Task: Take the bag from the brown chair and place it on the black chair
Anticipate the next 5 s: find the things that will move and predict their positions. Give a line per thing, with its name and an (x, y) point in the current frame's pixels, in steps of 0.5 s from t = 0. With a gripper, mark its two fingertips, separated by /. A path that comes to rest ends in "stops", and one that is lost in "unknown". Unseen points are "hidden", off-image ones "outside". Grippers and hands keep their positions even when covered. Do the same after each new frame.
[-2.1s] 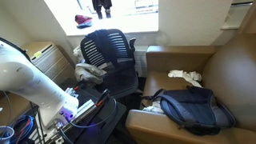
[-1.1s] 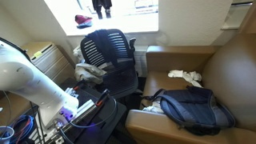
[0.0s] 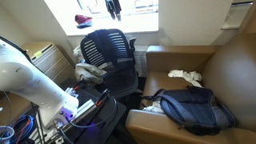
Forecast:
gripper: (120, 21)/(115, 20) (131, 20)/(126, 18) (146, 49)/(143, 45) (150, 49)/(149, 44) (178, 76)/(180, 68) (180, 77)/(182, 69) (218, 108)/(210, 95) (222, 113)/(210, 100) (222, 130)/(205, 117) (214, 128)/(202, 114) (209, 131)/(206, 115)

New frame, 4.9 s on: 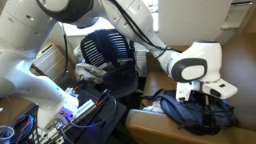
dark backpack: (196, 110) (196, 110) (195, 108) (194, 107) (195, 104) (207, 94) (218, 85) (218, 83) (216, 87) (211, 98) (206, 110)
gripper: (206, 129)/(202, 114) (207, 130)/(206, 115) (200, 126)/(200, 112) (199, 123)/(199, 116) (200, 114)/(200, 113) (214, 90)/(214, 89) (230, 62)/(229, 61) (224, 47)/(222, 45) (216, 29)/(214, 28) outside (188, 27)/(180, 24)

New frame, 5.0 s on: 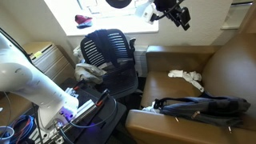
dark backpack: (206, 110) (206, 110) (206, 110) (206, 110) (206, 110) (206, 110) (206, 110) (206, 103) (207, 91) (209, 78) (201, 51)
gripper: (188, 27)/(180, 24) (201, 62)/(186, 53) (213, 88)/(197, 77) (221, 100)/(205, 87) (219, 108)/(213, 90) (215, 108)/(208, 90) (211, 107)/(203, 90) (208, 104)/(205, 94) (208, 97)/(207, 94) (210, 63)/(209, 60) (204, 14)/(202, 12)

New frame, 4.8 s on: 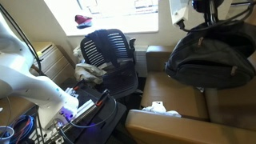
dark backpack: (213, 55) (185, 44) (184, 39) (149, 32) (153, 37) (134, 29) (122, 27) (117, 32) (105, 44) (106, 46) (100, 47)
gripper: (213, 31)/(212, 28) (181, 20)/(179, 18) (175, 11)/(173, 9) (143, 6)/(141, 7) (144, 11)/(142, 11) (123, 1)/(122, 2) outside/(101, 1) (99, 7)/(98, 9) (92, 23)/(91, 24) (93, 23)/(92, 25) (83, 24)/(82, 26)

